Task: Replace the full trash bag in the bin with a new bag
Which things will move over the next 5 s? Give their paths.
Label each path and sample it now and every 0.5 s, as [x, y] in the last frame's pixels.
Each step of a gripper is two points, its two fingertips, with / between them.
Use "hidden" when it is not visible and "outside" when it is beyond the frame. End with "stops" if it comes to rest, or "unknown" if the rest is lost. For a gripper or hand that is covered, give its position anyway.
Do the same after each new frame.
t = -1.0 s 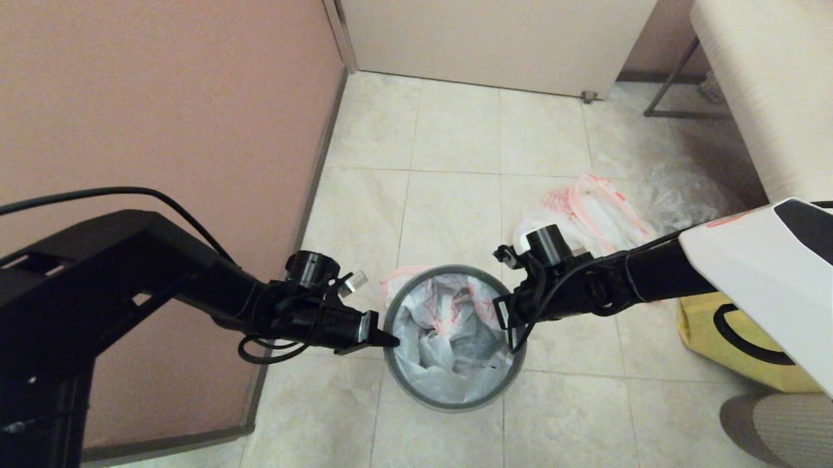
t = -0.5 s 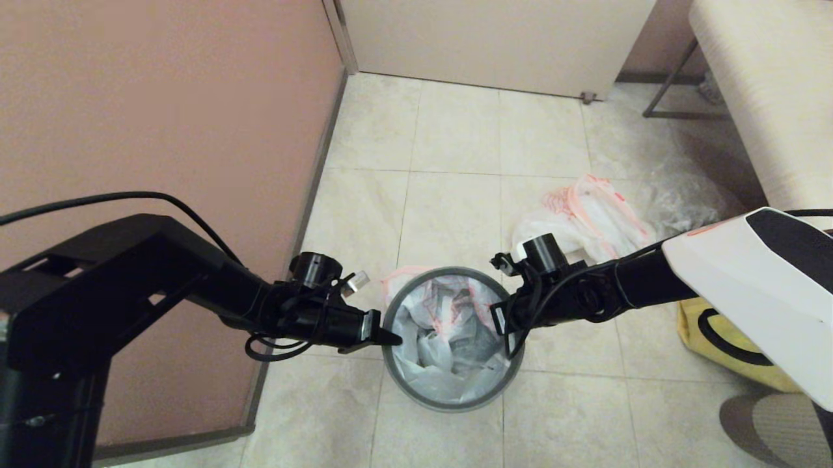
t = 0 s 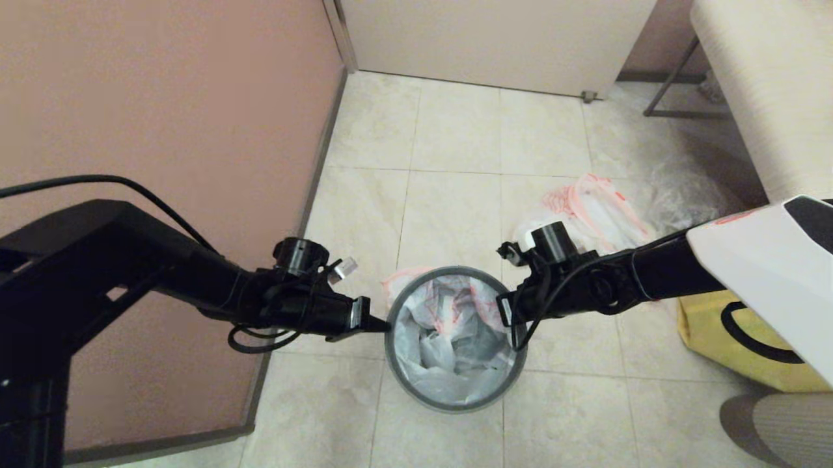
robot's left gripper: [389, 329]/[390, 328] [391, 298]/[392, 298] [360, 271]/[361, 271] [267, 230]/[268, 230] [184, 233]/[185, 233] [75, 259]/[77, 259] outside outside outside outside outside
robot's right gripper: [503, 308]/[504, 308] [506, 291]/[507, 291] [555, 274]/[556, 273] [642, 259]/[644, 259] [766, 237]/[768, 237] outside outside outside outside outside outside

